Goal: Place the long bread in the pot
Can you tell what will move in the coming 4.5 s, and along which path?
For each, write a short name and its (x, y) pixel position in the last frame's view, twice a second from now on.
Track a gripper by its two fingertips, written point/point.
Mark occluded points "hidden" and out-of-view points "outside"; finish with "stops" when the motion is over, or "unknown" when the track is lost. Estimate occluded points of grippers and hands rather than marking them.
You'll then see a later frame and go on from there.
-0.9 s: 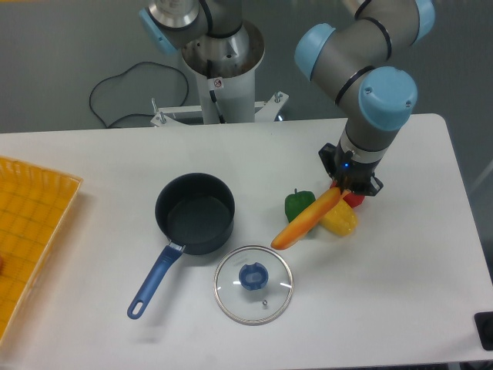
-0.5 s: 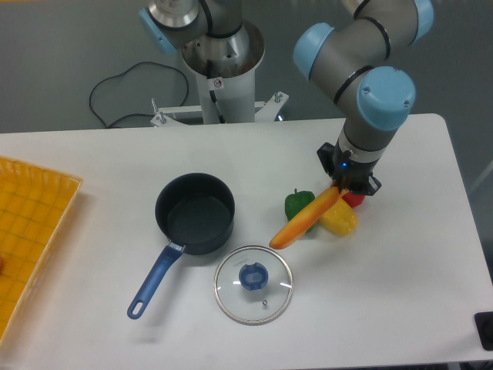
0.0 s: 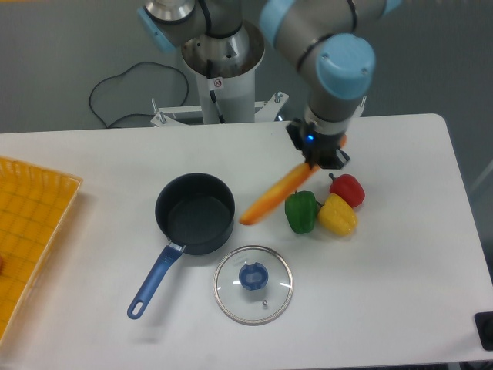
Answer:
long orange bread: (293, 181) (267, 168) (243, 162) (237, 176) (231, 182) (226, 186) (226, 191) stops
gripper: (313, 167)/(309, 164) (280, 149)/(276, 146) (261, 148)/(258, 145) (250, 166)/(247, 163) (245, 170)/(240, 167) (240, 178)/(226, 168) (246, 189)/(216, 167) (246, 192)/(215, 170) (243, 193)/(212, 170) (245, 200)/(209, 178)

